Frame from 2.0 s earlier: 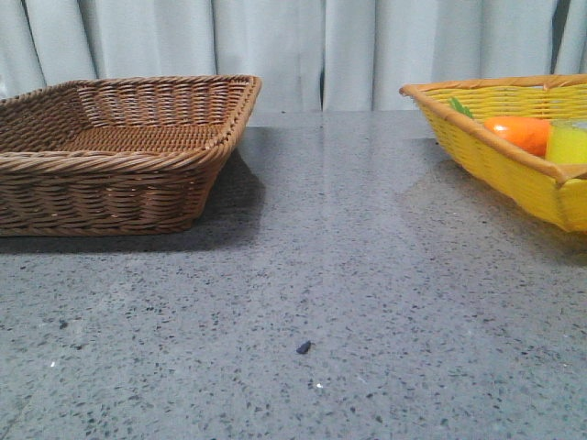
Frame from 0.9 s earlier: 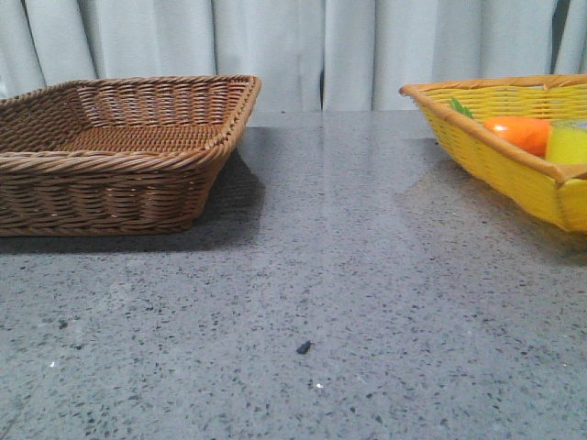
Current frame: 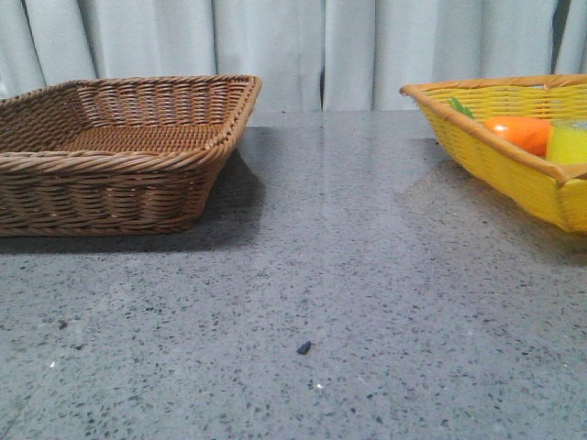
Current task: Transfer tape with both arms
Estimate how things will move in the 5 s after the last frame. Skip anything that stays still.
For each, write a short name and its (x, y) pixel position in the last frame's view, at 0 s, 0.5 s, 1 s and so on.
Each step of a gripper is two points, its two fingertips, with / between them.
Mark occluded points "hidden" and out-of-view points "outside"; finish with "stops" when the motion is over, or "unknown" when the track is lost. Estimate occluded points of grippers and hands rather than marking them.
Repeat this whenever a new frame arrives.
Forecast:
yellow tape roll: (585, 151) (585, 151) (585, 151) (585, 151) (585, 151) (585, 151) (585, 151) (585, 151) (585, 151) (505, 48) (410, 104)
robot's right gripper: outside outside outside outside outside outside outside (568, 193)/outside (581, 191)/outside (493, 34)/(508, 33) (324, 170)/(339, 166)

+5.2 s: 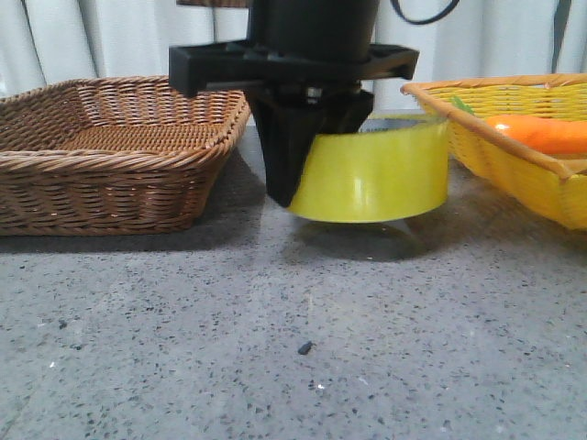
yellow tape roll: (368, 168) (355, 201) (355, 201) (355, 201) (355, 201) (355, 201) hidden hidden (125, 6) (117, 91) (121, 131)
robot's left gripper: outside outside outside outside (357, 57)/(420, 52) (422, 204)/(481, 224) (423, 229)/(451, 239) (444, 121)/(465, 125) (218, 10)/(233, 11) (193, 138)/(207, 142) (190, 144)/(217, 150)
robot's right gripper: (321, 210)/(335, 205) (314, 215)/(344, 204) outside outside outside stops

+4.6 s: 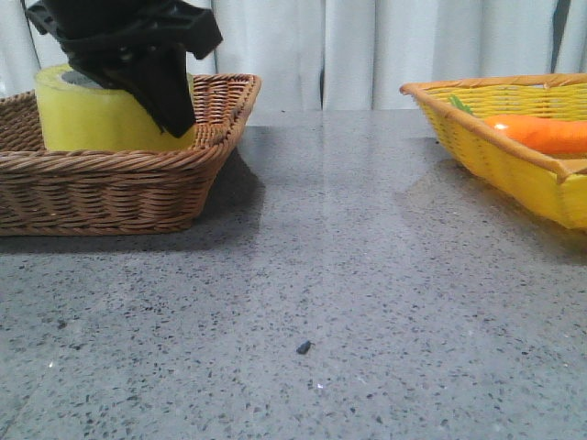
yellow tape roll: (115, 113) (123, 136) (127, 145) stops
robot's left gripper: (193, 145)/(207, 149) (187, 144)/(214, 151) outside outside outside outside outside stops

